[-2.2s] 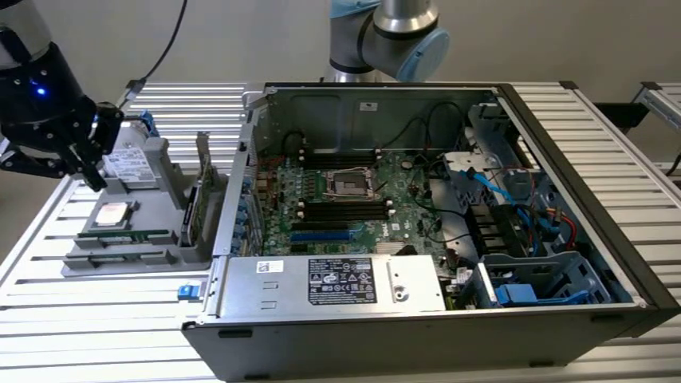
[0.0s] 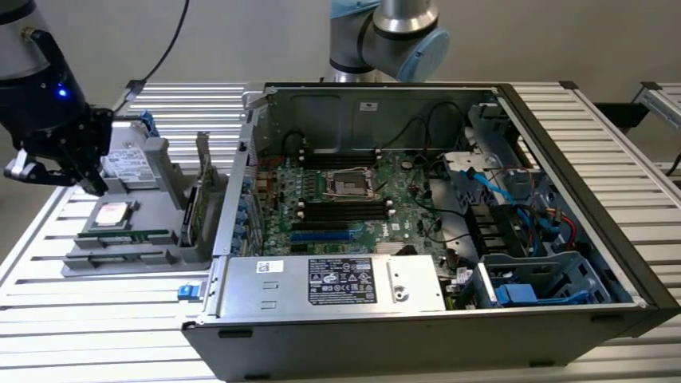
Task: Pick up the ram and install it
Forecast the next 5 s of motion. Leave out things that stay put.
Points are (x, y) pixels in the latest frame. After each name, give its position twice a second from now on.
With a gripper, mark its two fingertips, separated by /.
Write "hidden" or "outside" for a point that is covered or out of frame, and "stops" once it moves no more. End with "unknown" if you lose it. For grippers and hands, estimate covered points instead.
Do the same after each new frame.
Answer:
gripper: (96, 190)/(96, 190) (96, 192)/(96, 192) (96, 193)/(96, 193) (96, 195)/(96, 195) (95, 195)/(95, 196) (98, 191)/(93, 200) (101, 192)/(93, 208) (103, 196)/(96, 212) (106, 202)/(99, 217) (108, 208)/(101, 224) (109, 215)/(103, 231)

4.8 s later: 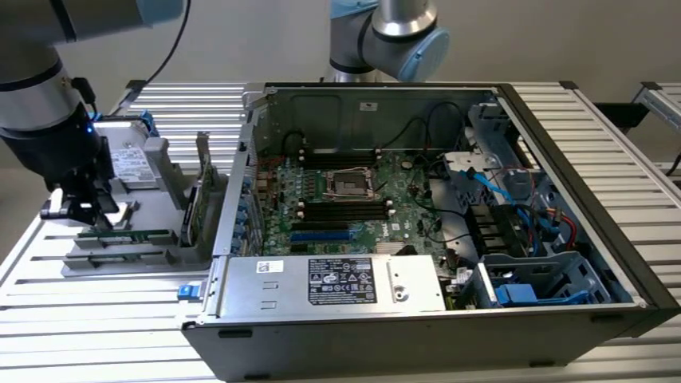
gripper: (108, 212)/(102, 228) (109, 219)/(104, 235) (110, 225)/(105, 241) (112, 230)/(107, 247) (114, 235)/(109, 252) (116, 241)/(112, 257) (117, 245)/(114, 261) (119, 248)/(115, 264) stops

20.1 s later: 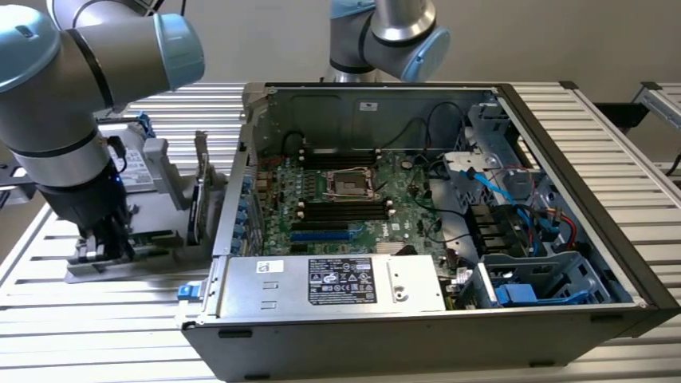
green RAM stick: (119, 257) (118, 255) (116, 253) (115, 251) (112, 248) (107, 242) (98, 227) (97, 205) (99, 189) (104, 181) (110, 172)
gripper: (123, 257)/(123, 259) (121, 255)/(121, 257) (120, 253)/(120, 255) (119, 251)/(119, 253) (118, 248)/(117, 250) (114, 242)/(113, 244) (108, 230)/(107, 232) (103, 198)/(102, 201) (106, 186)/(105, 188) (110, 175)/(109, 178) (117, 167)/(116, 169)

